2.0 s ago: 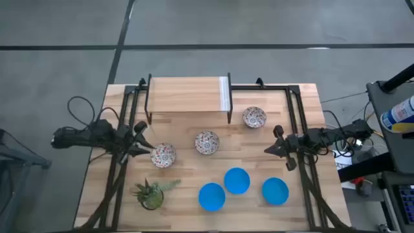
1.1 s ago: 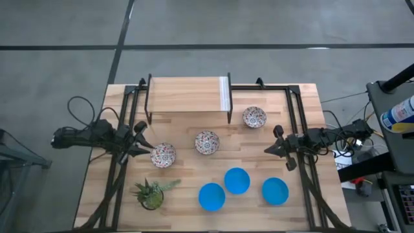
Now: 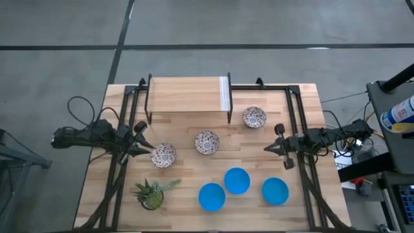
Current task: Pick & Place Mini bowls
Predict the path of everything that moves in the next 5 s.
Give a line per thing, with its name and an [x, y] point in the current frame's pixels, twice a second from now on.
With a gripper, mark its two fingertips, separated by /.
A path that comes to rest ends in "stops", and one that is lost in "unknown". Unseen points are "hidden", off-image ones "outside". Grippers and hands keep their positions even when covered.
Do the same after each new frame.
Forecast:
robot's right gripper: [263, 149]/[263, 149] [263, 146]/[263, 146] [266, 134]/[266, 134] [265, 130]/[265, 130] [260, 134]/[260, 134] [256, 133]/[257, 134] [260, 127]/[263, 128] [251, 132]/[253, 129] [250, 130]/[251, 125] [251, 127]/[252, 123] [251, 125]/[252, 122]

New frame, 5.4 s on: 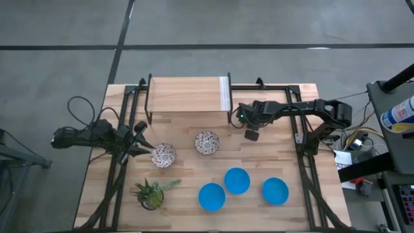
robot's right gripper: [250, 124]/[251, 121] [250, 125]/[250, 124] [253, 123]/[253, 123] [251, 114]/[251, 114] [243, 103]/[243, 103] [226, 99]/[226, 99] [214, 103]/[214, 103] [213, 103]/[213, 102] [212, 104]/[212, 103] [211, 104]/[211, 101] [211, 104]/[212, 98]

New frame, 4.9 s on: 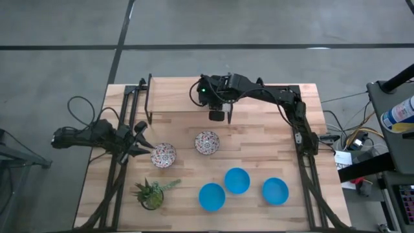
robot's right gripper: [211, 105]/[211, 99] [207, 106]/[208, 99] [202, 118]/[203, 111] [201, 129]/[202, 122] [201, 138]/[202, 132] [204, 153]/[204, 148] [208, 161]/[208, 156] [210, 159]/[209, 154] [210, 156]/[210, 152] stops

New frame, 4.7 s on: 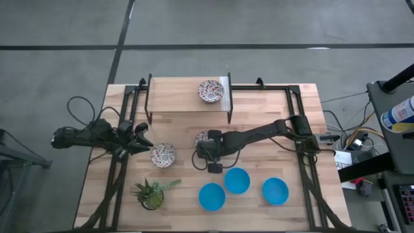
patterned ceramic mini bowl: [207, 142] [209, 141] [207, 141] [204, 135] [204, 110] [207, 96] [211, 84] hidden hidden hidden hidden
robot's right gripper: [208, 154]/[208, 152] [208, 153]/[208, 153] [207, 153]/[207, 153] [204, 145]/[204, 145] [204, 124]/[204, 124] [208, 103]/[208, 103] [209, 92]/[209, 92] [209, 97]/[209, 97] [210, 99]/[210, 99] [208, 99]/[208, 99] [207, 99]/[208, 96]

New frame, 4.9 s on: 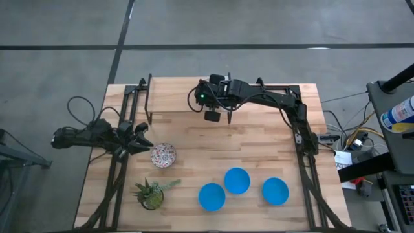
blue plastic bowl: [237, 181] [237, 181] [237, 181] [237, 181] [237, 181] [237, 180] [239, 175] [217, 168] [198, 172] [184, 176] [177, 175]
robot's left gripper: [152, 146]/[149, 149] [152, 146]/[149, 149] [152, 146]/[149, 149] [153, 144]/[151, 146] [153, 144]/[150, 146] [153, 144]/[151, 145] [155, 138]/[153, 139] [155, 138]/[153, 138] [158, 147]/[157, 146] [163, 148]/[161, 150] [158, 147]/[154, 149]
robot's right gripper: [208, 99]/[208, 97] [203, 102]/[203, 97] [201, 134]/[202, 129] [219, 172]/[219, 168] [235, 195]/[235, 190] [240, 198]/[240, 192] [239, 189]/[239, 189] [219, 180]/[219, 180] [200, 180]/[200, 180] [190, 183]/[190, 183] [184, 175]/[184, 175]

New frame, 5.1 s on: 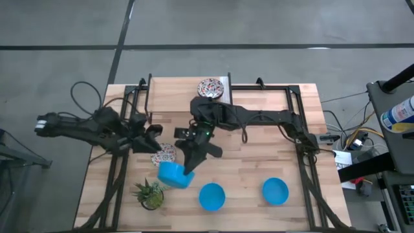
blue plastic bowl: [175, 175] [175, 174] [176, 173] [174, 172] [167, 172] [170, 170] [165, 140] [164, 118] [164, 99] [165, 95] [166, 94]
robot's left gripper: [154, 147]/[150, 149] [155, 150]/[150, 153] [153, 159]/[148, 161] [156, 164]/[153, 166] [150, 169]/[150, 169] [154, 172]/[154, 172] [171, 143]/[171, 143] [173, 122]/[173, 122] [172, 104]/[172, 104] stops
robot's right gripper: [185, 175]/[185, 175] [186, 174]/[186, 174] [187, 172]/[187, 172] [187, 170]/[187, 170] [176, 165]/[175, 164] [176, 154]/[171, 152] [176, 151]/[170, 148] [170, 153]/[164, 146] [171, 164]/[162, 156] stops

